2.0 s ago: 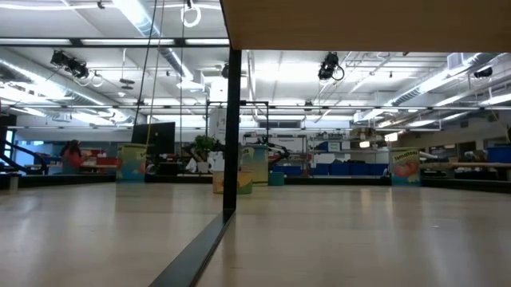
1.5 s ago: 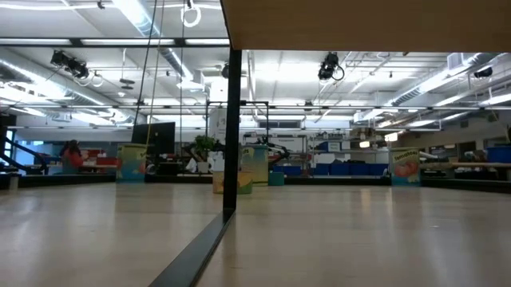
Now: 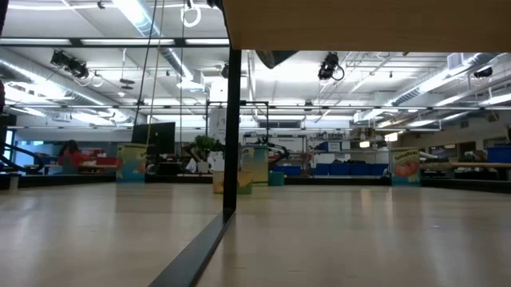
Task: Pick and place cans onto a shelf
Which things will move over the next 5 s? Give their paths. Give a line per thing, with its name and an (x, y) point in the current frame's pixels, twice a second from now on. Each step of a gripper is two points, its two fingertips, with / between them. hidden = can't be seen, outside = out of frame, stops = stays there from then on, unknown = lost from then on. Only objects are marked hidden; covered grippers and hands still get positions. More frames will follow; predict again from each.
robot's left gripper: (288, 53)/(302, 40) (288, 52)/(300, 42) (280, 21)/(293, 10) outside outside outside outside outside outside outside outside
robot's right gripper: (313, 13)/(295, 20) (308, 2)/(290, 12) outside outside outside outside outside outside outside outside outside

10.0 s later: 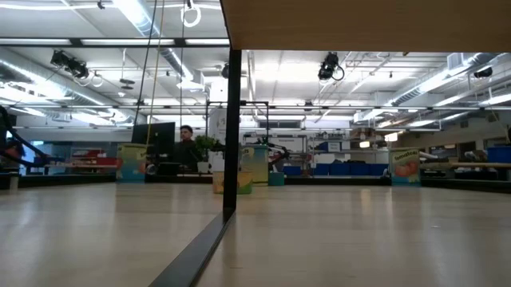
robot's left gripper: outside outside outside outside outside outside outside outside outside outside (189, 2)/(210, 7)
robot's right gripper: outside outside outside outside outside outside outside outside outside outside (411, 63)/(423, 67)

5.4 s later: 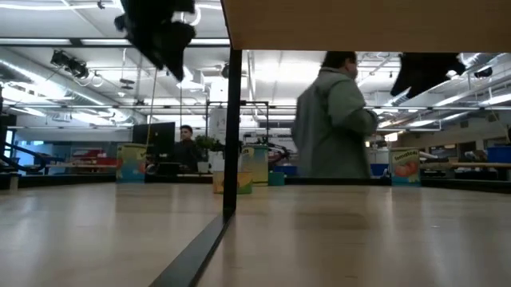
robot's left gripper: (161, 70)/(181, 79) (153, 130)/(172, 130) (154, 139)/(170, 136) stops
robot's right gripper: (393, 93)/(409, 95) (388, 117)/(412, 120) (398, 136)/(431, 138) (403, 147)/(436, 148) (407, 143)/(440, 142) (403, 144)/(435, 147) (412, 145)/(443, 155) (410, 148)/(434, 156) (411, 148)/(422, 152) (412, 149)/(419, 150) (413, 149)/(414, 149)

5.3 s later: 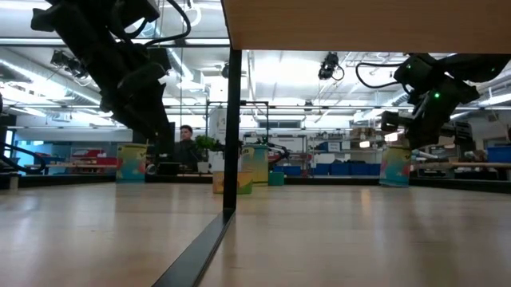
tomato can: (395, 166) (389, 143) (382, 120) (378, 106) hidden hidden hidden hidden hidden hidden hidden
robot's left gripper: (155, 138)/(170, 134) (155, 138)/(170, 134) (155, 138)/(171, 134) (159, 136)/(176, 130) (161, 135)/(178, 129) (161, 135)/(178, 129) (162, 134)/(179, 128) (166, 132)/(183, 124) (166, 132)/(183, 124) (170, 130)/(188, 120) (204, 96)/(221, 82)
robot's right gripper: (413, 149)/(414, 149) (406, 145)/(407, 145) (386, 127)/(386, 127) (372, 43)/(372, 43) outside outside outside outside outside outside outside

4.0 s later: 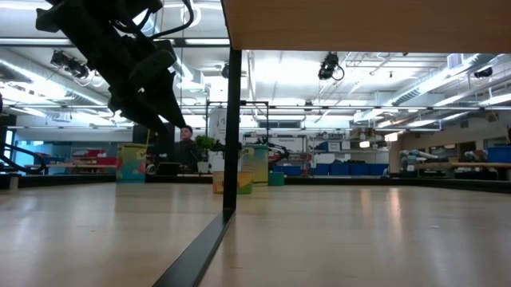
yellow and blue can: (131, 163) (131, 163) (131, 163) (131, 163) (131, 163) (131, 163) (131, 163) (131, 163) (131, 163) (130, 162) (149, 151)
robot's left gripper: (166, 132)/(183, 124) (170, 130)/(188, 120) (204, 96)/(221, 82) (192, 112)/(216, 106) (215, 123)/(228, 114) (183, 113)/(203, 115) (143, 128)/(170, 133) (140, 130)/(162, 137) (137, 143)/(152, 152) (145, 149)/(146, 150) (160, 139)/(160, 139)
robot's right gripper: outside outside outside outside outside (349, 6)/(346, 14) (336, 9)/(334, 16) (332, 6)/(329, 13) (332, 9)/(330, 16) (335, 10)/(333, 18) (334, 5)/(330, 13)

